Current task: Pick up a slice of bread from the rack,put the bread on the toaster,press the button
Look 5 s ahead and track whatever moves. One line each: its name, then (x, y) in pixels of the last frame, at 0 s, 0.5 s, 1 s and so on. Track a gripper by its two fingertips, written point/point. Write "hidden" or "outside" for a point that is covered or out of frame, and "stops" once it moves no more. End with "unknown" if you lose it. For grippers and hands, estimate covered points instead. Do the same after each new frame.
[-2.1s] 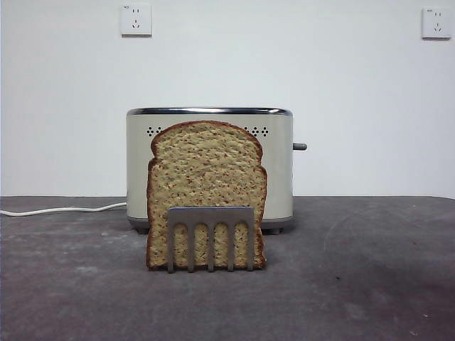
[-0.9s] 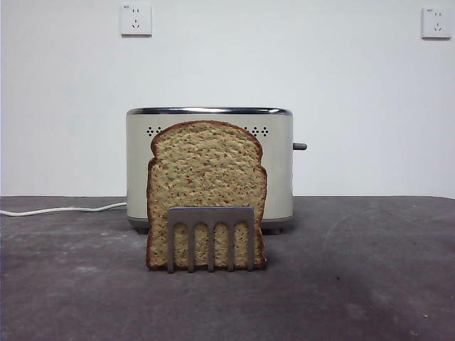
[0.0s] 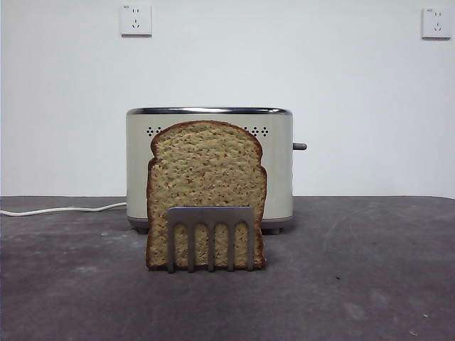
slice of bread: (206, 197) (206, 197) (206, 197) (206, 197) (209, 182) (215, 159) (216, 54) (199, 30) (208, 75) (210, 92) (209, 116)
left gripper: outside outside outside (201, 101)/(196, 108) (217, 132)/(214, 131) (219, 108)/(216, 108) outside outside (210, 49)/(209, 50) (213, 61)/(211, 62) (209, 55)/(207, 57)

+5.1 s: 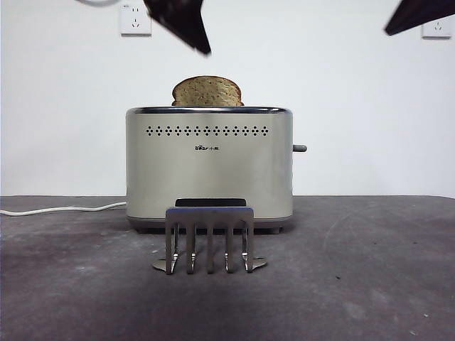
slice of bread: (208, 123) (208, 123) (208, 123) (208, 129) (208, 148) (208, 148) (207, 135) (205, 121) stops
gray toaster lever: (301, 148) (301, 148) (301, 148) (301, 155) (300, 176) (300, 176) (300, 161) (300, 146) stops
right gripper: (385, 31)/(387, 33) (321, 77)/(323, 80) (303, 114)/(305, 116) (297, 147)/(300, 148) (294, 168)/(296, 170) (294, 168)/(296, 170) (300, 122)/(302, 124) (306, 75)/(308, 77) outside outside outside

